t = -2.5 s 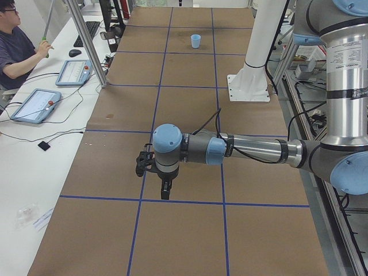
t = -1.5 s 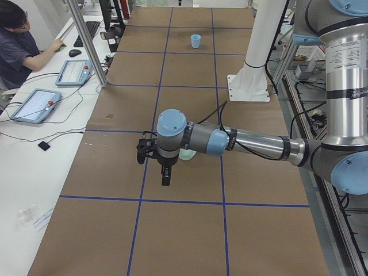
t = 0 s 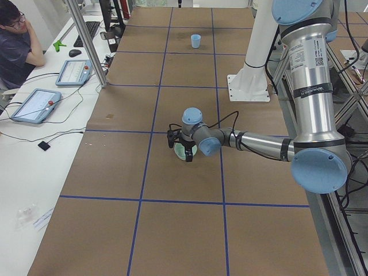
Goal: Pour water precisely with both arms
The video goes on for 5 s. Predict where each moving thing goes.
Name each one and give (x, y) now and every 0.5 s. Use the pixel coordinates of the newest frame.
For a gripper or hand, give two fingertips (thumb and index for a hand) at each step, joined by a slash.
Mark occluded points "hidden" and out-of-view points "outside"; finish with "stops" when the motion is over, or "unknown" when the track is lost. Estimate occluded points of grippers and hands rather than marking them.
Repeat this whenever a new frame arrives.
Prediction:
light green bowl: (185, 151) (185, 151) (185, 151) (185, 149) (185, 143) (171, 110) (169, 87) (171, 84) stops
robot's left gripper: (187, 161)/(185, 147) (187, 163)/(185, 151) (187, 162)/(186, 155) (187, 158)/(187, 157) (187, 146)/(186, 146) (172, 115)/(172, 115) (173, 91)/(173, 90) (174, 87)/(174, 86) (174, 88)/(174, 86) (173, 86)/(169, 77) (171, 88)/(168, 78)

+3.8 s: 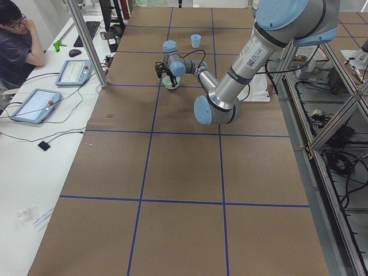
robot's left gripper: (174, 87)/(174, 87) (174, 89)/(172, 81) (171, 86)/(168, 76) (172, 91)/(169, 81) (172, 95)/(169, 85) stops
robot's right gripper: (181, 8)/(181, 3) (180, 7)/(180, 2) (181, 6)/(182, 0) (191, 19)/(194, 12) (198, 34)/(202, 26) (204, 40)/(208, 32) (203, 44)/(206, 36) (201, 45)/(205, 38) (200, 45)/(203, 37) (198, 44)/(202, 37) (197, 45)/(200, 37)

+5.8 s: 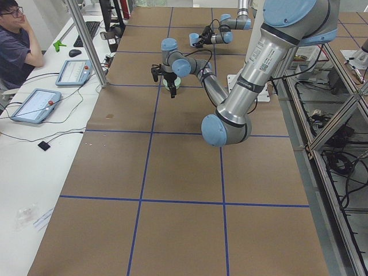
light blue cup: (194, 40) (194, 40) (193, 40) (193, 40) (190, 38) (186, 36) (182, 35) (182, 41) (182, 47) (181, 54) (182, 57)
person's hand: (19, 25)/(22, 16) (19, 25)/(22, 16) (19, 25)/(22, 16) (19, 25)/(22, 16) (19, 26)/(22, 17) (18, 26)/(22, 18) (18, 26)/(22, 19) (17, 25)/(22, 18) (17, 23)/(22, 16) (17, 21)/(22, 14) (24, 31)/(28, 26)
robot's left gripper: (173, 98)/(170, 88) (173, 98)/(170, 88) (174, 98)/(171, 88) (174, 98)/(171, 88) (174, 98)/(171, 88) (174, 98)/(171, 87) (174, 98)/(171, 87) (174, 98)/(171, 87) (172, 97)/(170, 86) (166, 102)/(165, 92) (163, 107)/(162, 96)
robot's right gripper: (194, 44)/(198, 37) (192, 46)/(196, 38) (191, 46)/(195, 38) (190, 45)/(194, 38) (189, 44)/(192, 38) (185, 43)/(188, 37) (180, 41)/(182, 35) (180, 44)/(179, 39) (181, 54)/(177, 49) (182, 64)/(177, 59) (182, 69)/(177, 64)

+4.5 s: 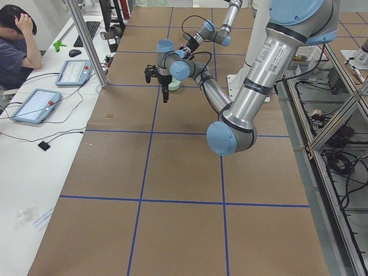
light blue cup: (181, 54) (182, 57) (183, 61) (183, 64) (183, 65) (182, 65) (180, 66) (178, 68) hidden hidden hidden
person's hand: (17, 21)/(22, 14) (24, 31)/(29, 26) (32, 41)/(36, 38) (39, 50)/(42, 50) stops
robot's left gripper: (165, 103)/(164, 92) (163, 108)/(162, 97) (163, 111)/(163, 100) (163, 112)/(163, 101) (164, 113)/(163, 102) stops
robot's right gripper: (181, 64)/(177, 59) (182, 69)/(177, 64) (185, 73)/(180, 68) (188, 74)/(182, 69) (188, 75)/(182, 69) (188, 74)/(182, 69) stops

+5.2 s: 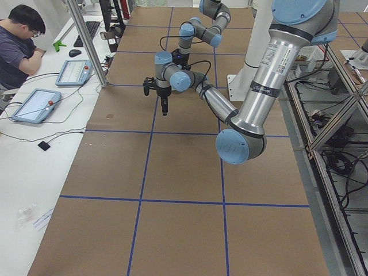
light blue cup: hidden hidden hidden (170, 42) (173, 29) (176, 27) (177, 30) (178, 33) (178, 34) stops
robot's right gripper: (185, 76)/(179, 70) (183, 76)/(177, 70) (175, 68)/(171, 63) (171, 49)/(169, 44) (174, 33)/(174, 27) (174, 31)/(176, 26) (175, 36)/(177, 31) (176, 38)/(177, 34) stops

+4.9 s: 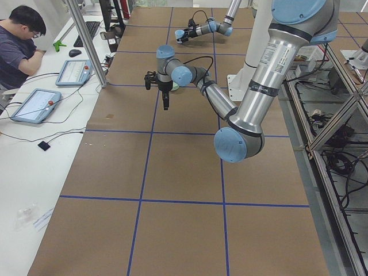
person's hand: (40, 51)/(45, 51) (37, 48)/(40, 45) (36, 48)/(39, 45) (36, 49)/(40, 48) (37, 50)/(42, 51) (35, 40)/(39, 40) (33, 29)/(35, 27) (25, 24)/(24, 21) (14, 28)/(10, 23) (15, 27)/(11, 22) (15, 27)/(12, 21)
robot's left gripper: (166, 110)/(165, 99) (166, 110)/(165, 99) (166, 110)/(166, 99) (166, 110)/(165, 99) (167, 109)/(166, 98) (166, 104)/(166, 93) (168, 95)/(167, 85) (167, 91)/(165, 79) (171, 88)/(169, 77) (174, 90)/(172, 80) (174, 90)/(173, 82)
robot's right gripper: (178, 40)/(179, 35) (178, 40)/(179, 34) (180, 37)/(181, 31) (181, 36)/(182, 30) (184, 30)/(185, 24) (185, 26)/(184, 20) (178, 17)/(177, 11) (173, 5)/(171, 0) (172, 1)/outside (173, 3)/outside (174, 3)/outside

